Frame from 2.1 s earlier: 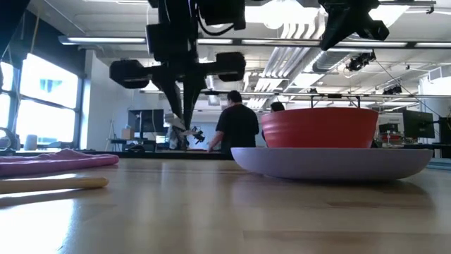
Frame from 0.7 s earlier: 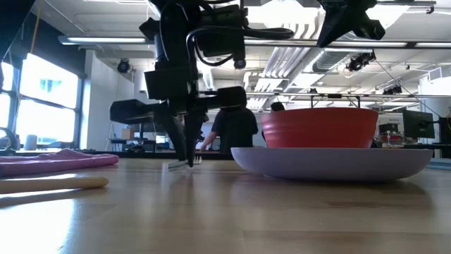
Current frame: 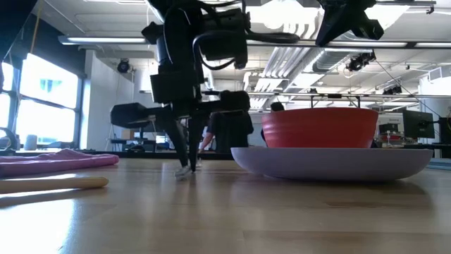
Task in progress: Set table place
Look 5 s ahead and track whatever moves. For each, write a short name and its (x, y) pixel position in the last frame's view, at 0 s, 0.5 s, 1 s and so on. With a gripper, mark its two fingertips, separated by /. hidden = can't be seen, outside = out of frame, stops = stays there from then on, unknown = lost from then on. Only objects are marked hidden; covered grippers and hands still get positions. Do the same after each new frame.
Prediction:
robot's left gripper: (193, 173)/(192, 173) (197, 171)/(192, 172) (193, 154)/(188, 154) (204, 72)/(202, 72) (149, 53)/(148, 51) (24, 52)/(18, 47) outside outside outside outside outside
robot's right gripper: (318, 46)/(318, 46) (319, 46)/(319, 46) (319, 46)/(319, 46) (317, 45)/(317, 45) (315, 49)/(315, 49) (305, 47)/(305, 47) stops

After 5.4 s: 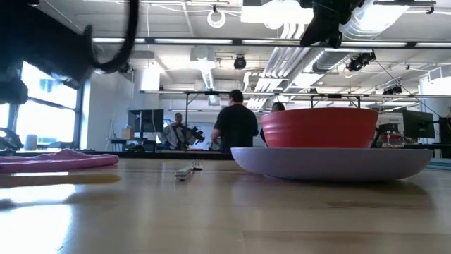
spoon with wooden handle: (56, 181) (133, 93) (186, 30) (198, 14) (201, 15) (203, 15) (204, 23) (223, 40) (265, 58) (307, 76) (320, 103)
robot's left gripper: outside (94, 89)/(94, 89) (187, 33)/(187, 33) (197, 21)/(197, 21) (200, 21)/(200, 21) (200, 21)/(200, 21) (200, 21)/(200, 21) (213, 11)/(215, 12) (192, 17)/(193, 20) stops
robot's right gripper: (302, 46)/(302, 46) (299, 44)/(299, 44) (266, 11)/(266, 11) outside/(254, 2) outside/(231, 10) outside/(227, 2) outside (234, 26)/(234, 26) (322, 30)/(322, 30) (309, 47)/(309, 47) (318, 84)/(319, 84)

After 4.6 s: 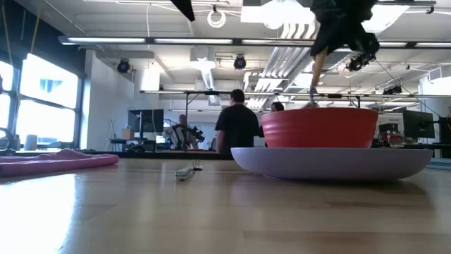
spoon with wooden handle: (316, 80) (320, 104) (321, 106) (325, 109) (328, 113) (330, 116) (334, 121) stops
robot's left gripper: (193, 17)/(193, 21) (193, 17)/(194, 20) (194, 17)/(195, 20) (194, 17)/(195, 20) (194, 17)/(195, 20) (194, 17)/(195, 20) (194, 17)/(195, 20) (193, 18)/(194, 21) (176, 22)/(176, 22) (174, 32)/(174, 32) (152, 36)/(152, 36)
robot's right gripper: (314, 57)/(314, 57) (319, 86)/(319, 86) (319, 86)/(324, 92) (334, 98)/(340, 103) (338, 102)/(344, 106) (337, 103)/(343, 108) (336, 103)/(346, 111) (327, 83)/(337, 91) (362, 15)/(362, 15) (396, 1)/(396, 1) (385, 7)/(385, 7)

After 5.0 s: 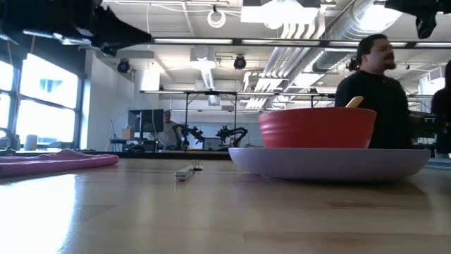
robot's left gripper: (152, 36)/(152, 36) (136, 49)/(136, 49) (134, 47)/(134, 47) (130, 77)/(130, 77) (131, 63)/(131, 63) (114, 59)/(114, 59) (112, 71)/(112, 71) stops
robot's right gripper: (385, 7)/(385, 7) (357, 40)/(357, 40) (350, 71)/(350, 71) (353, 87)/(353, 87) (354, 87)/(354, 87) (358, 69)/(358, 69) (350, 79)/(350, 79) stops

